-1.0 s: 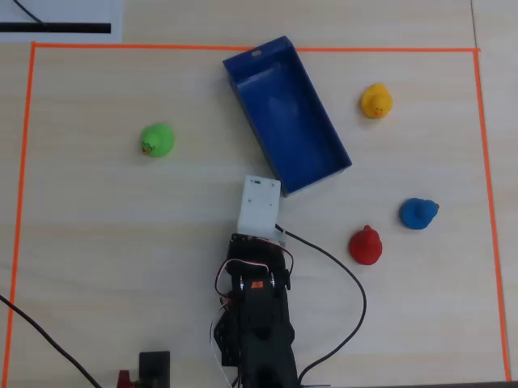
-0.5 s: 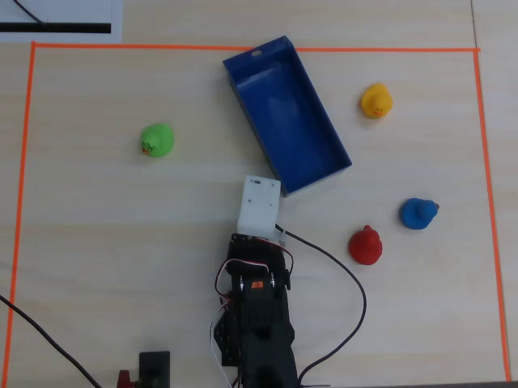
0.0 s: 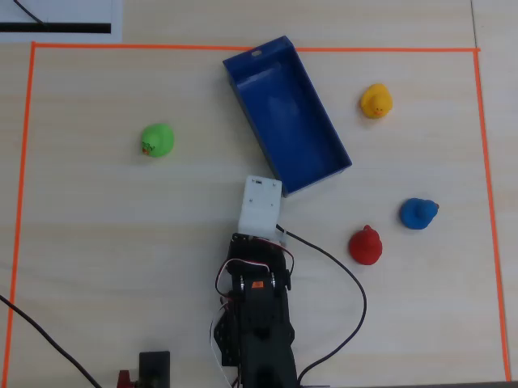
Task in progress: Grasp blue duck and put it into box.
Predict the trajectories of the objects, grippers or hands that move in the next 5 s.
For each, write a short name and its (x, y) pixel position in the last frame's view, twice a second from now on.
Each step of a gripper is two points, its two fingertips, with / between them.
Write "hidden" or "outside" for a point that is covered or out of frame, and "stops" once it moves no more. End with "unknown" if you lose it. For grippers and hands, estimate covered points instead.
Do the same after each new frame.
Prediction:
blue rubber duck: (418, 213) (418, 213) hidden hidden hidden hidden (418, 213) (408, 190) (396, 161) (384, 133) (337, 125)
gripper: (251, 240)/(251, 240) (305, 192)/(301, 189) (457, 157)/(435, 126) (473, 172)/(453, 142) (474, 193)/(453, 161) (449, 210)/(430, 180) (438, 217)/(419, 188) (428, 226)/(416, 207) (430, 216)/(426, 207) (382, 133)/(377, 125) (292, 115)/(287, 109)

